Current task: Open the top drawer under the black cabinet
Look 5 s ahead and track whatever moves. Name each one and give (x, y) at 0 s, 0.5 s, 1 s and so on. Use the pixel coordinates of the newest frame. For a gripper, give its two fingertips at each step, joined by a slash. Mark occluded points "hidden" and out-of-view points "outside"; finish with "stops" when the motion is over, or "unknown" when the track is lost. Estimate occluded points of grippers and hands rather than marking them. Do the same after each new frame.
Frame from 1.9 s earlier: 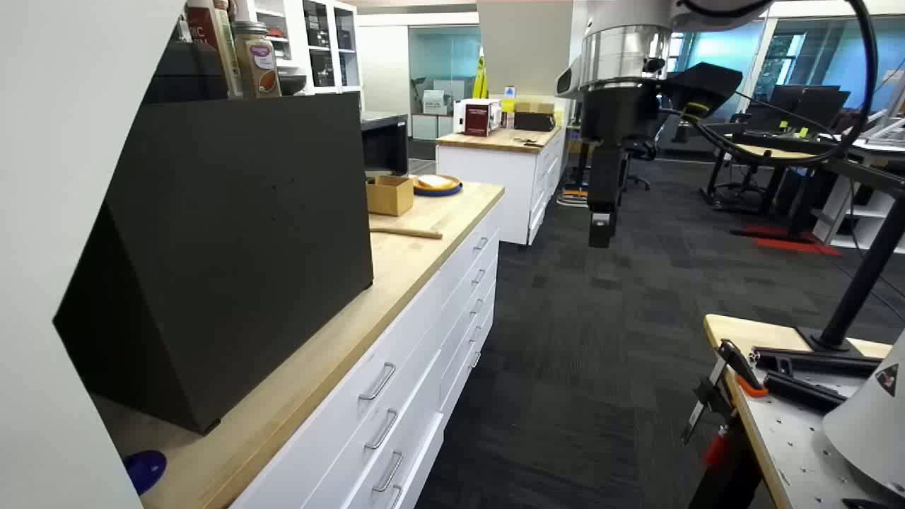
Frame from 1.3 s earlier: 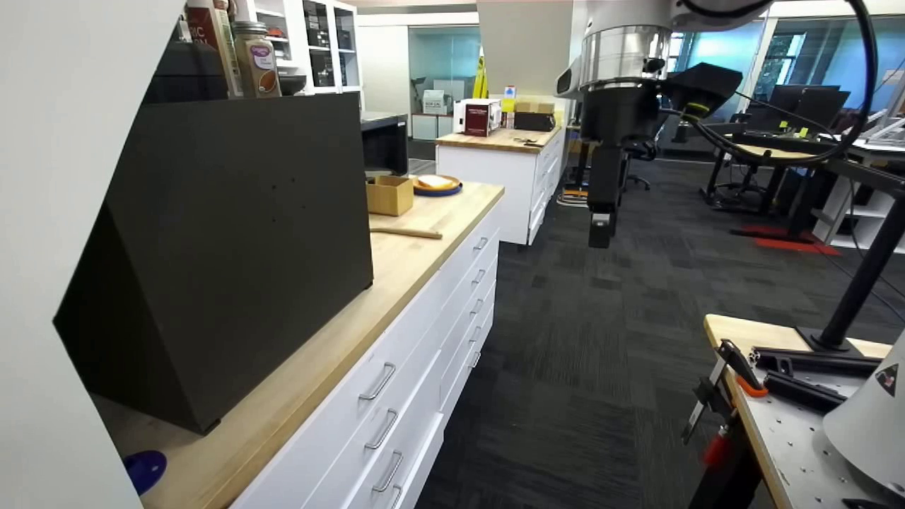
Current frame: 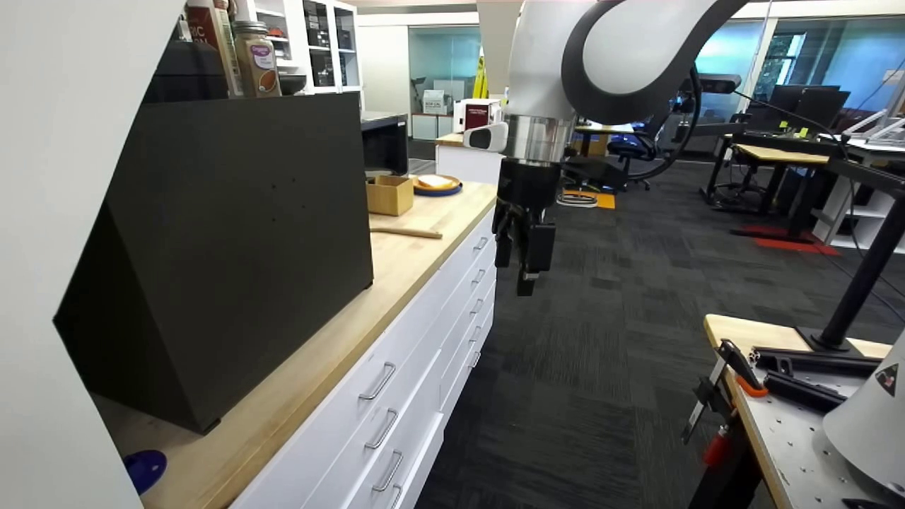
gripper: (501, 266)/(522, 292) (501, 268)/(522, 294) (474, 283)/(501, 316) (447, 316)/(478, 350) (432, 336)/(467, 369) (433, 338)/(468, 371) (441, 366)/(477, 395) (436, 384)/(474, 411) (423, 388)/(459, 415) (409, 382)/(444, 411) (396, 376)/(430, 404)

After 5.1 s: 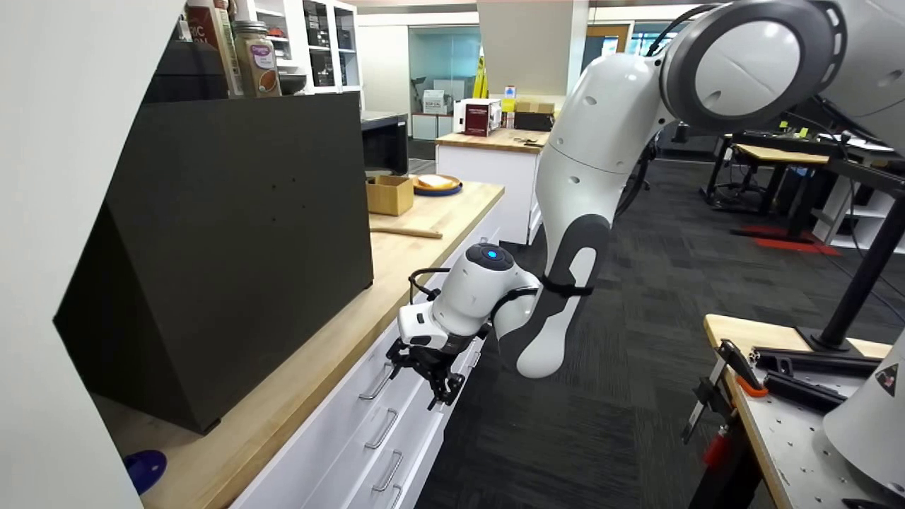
gripper: (394, 377)/(429, 404) (381, 383)/(416, 408) (371, 381)/(406, 406) (374, 385)/(409, 408) (378, 388)/(405, 406) (377, 387)/(388, 394) (378, 387)/(382, 389) (380, 387)/(383, 390) (387, 389)/(390, 392) stops

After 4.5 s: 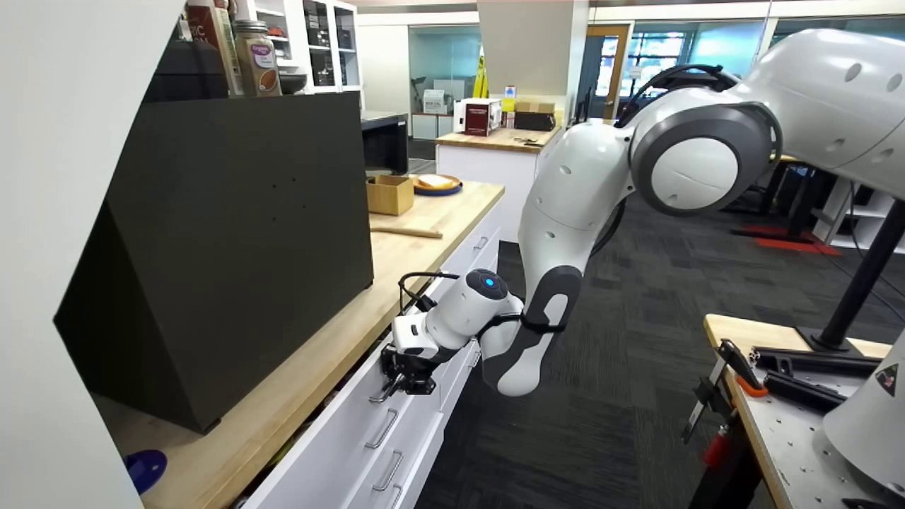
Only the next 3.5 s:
white drawer with metal handle: (353, 407) (355, 408) (356, 409) (369, 410) (381, 411) (393, 411) stops
gripper: (387, 389)/(390, 392) (388, 389)/(391, 392) (391, 389)/(394, 392) (415, 397)/(419, 400) (442, 405)/(454, 413) (464, 392)/(494, 408) (485, 352)/(530, 377) (513, 307)/(552, 335)

